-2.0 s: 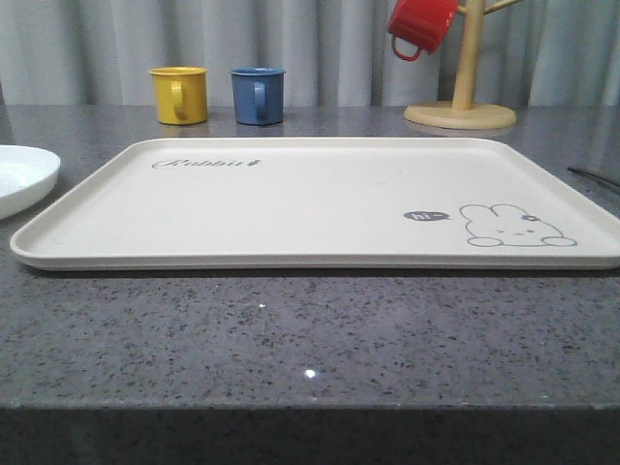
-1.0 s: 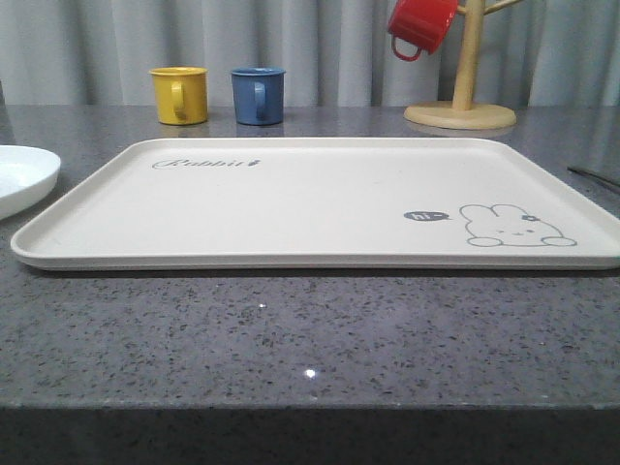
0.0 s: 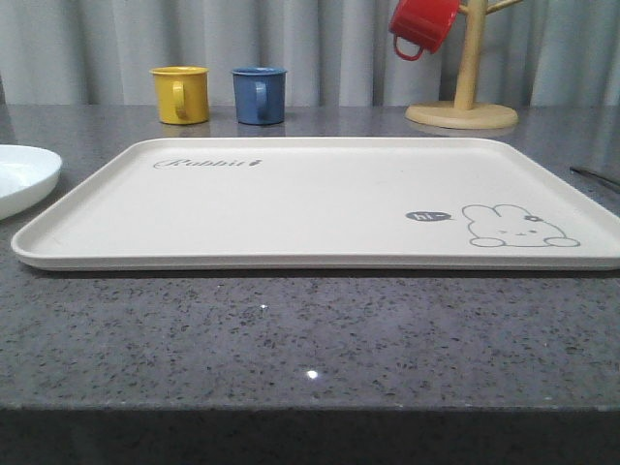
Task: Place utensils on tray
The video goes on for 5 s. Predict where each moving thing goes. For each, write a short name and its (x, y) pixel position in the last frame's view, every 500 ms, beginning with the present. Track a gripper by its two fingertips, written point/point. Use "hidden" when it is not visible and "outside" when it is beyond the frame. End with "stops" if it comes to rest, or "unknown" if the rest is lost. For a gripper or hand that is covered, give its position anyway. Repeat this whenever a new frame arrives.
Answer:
white plate: (21, 179) (21, 179) (21, 179) (21, 179) (21, 179) (21, 179) (9, 172) (50, 45) (180, 124) (201, 173) (203, 185)
left gripper: outside outside outside outside outside (3, 240)/(0, 194) outside (54, 62)/(38, 50) (232, 130)/(215, 117) (274, 193)/(247, 177) (234, 155)/(210, 143)

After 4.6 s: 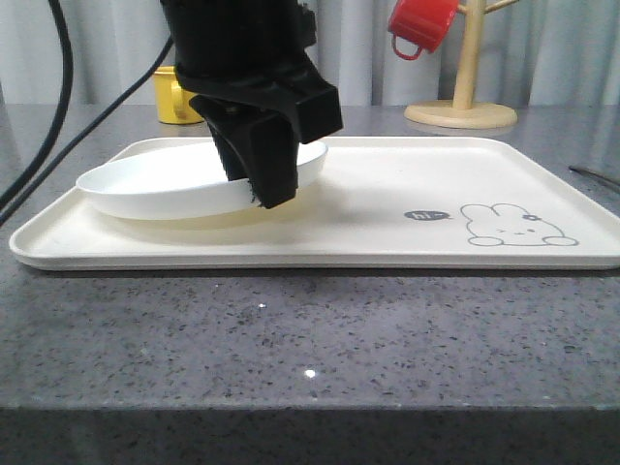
left gripper: (276, 203)/(248, 187) (226, 146)/(203, 135) (186, 100)/(167, 93) outside outside outside outside outside outside outside outside
right gripper: outside outside outside outside outside outside outside outside outside (611, 190)/(618, 190) (614, 202)/(618, 202)

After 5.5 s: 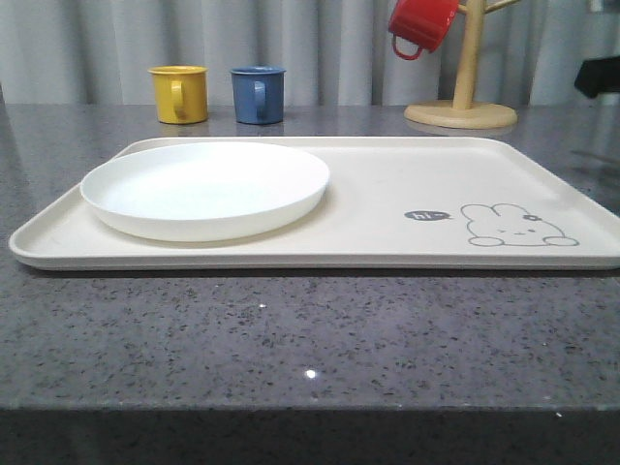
metal fork: (601, 159) (571, 58) (497, 114) (423, 171) (380, 204) stops
right gripper: (618, 176)/(618, 176) (531, 63)/(547, 64) (464, 112)/(480, 112) (397, 160)/(414, 161) (397, 153)/(416, 153) (492, 67)/(516, 67) (566, 0)/(593, 0) outside outside outside outside

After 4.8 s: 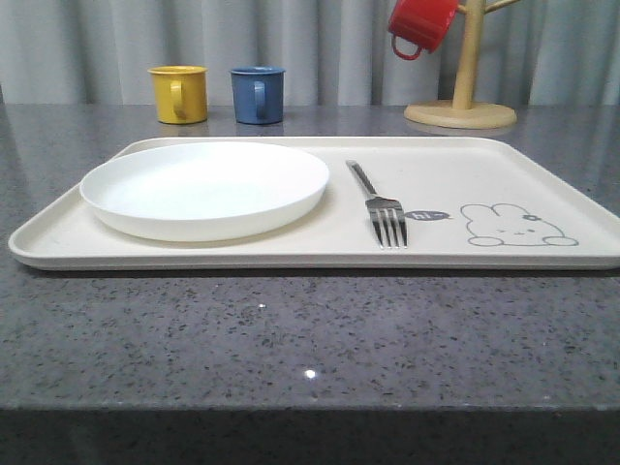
pair of metal chopsticks: hidden (605, 37) (537, 115) (468, 192) (455, 206) stops
right gripper: outside outside outside (443, 207)/(464, 208) (440, 205)/(469, 206) (548, 78)/(594, 79) outside outside outside outside outside

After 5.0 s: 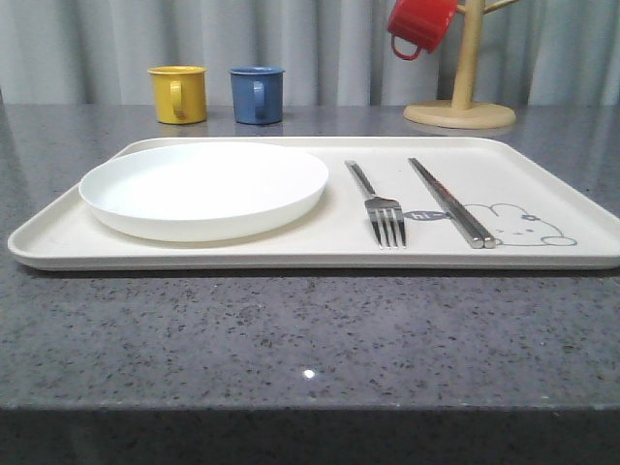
metal spoon: hidden hidden hidden (549, 140) (535, 178) (524, 207) stops
right gripper: outside outside outside (514, 126)/(530, 127) (505, 166)/(519, 167) (495, 190)/(514, 191) (486, 169)/(527, 170) outside outside outside outside

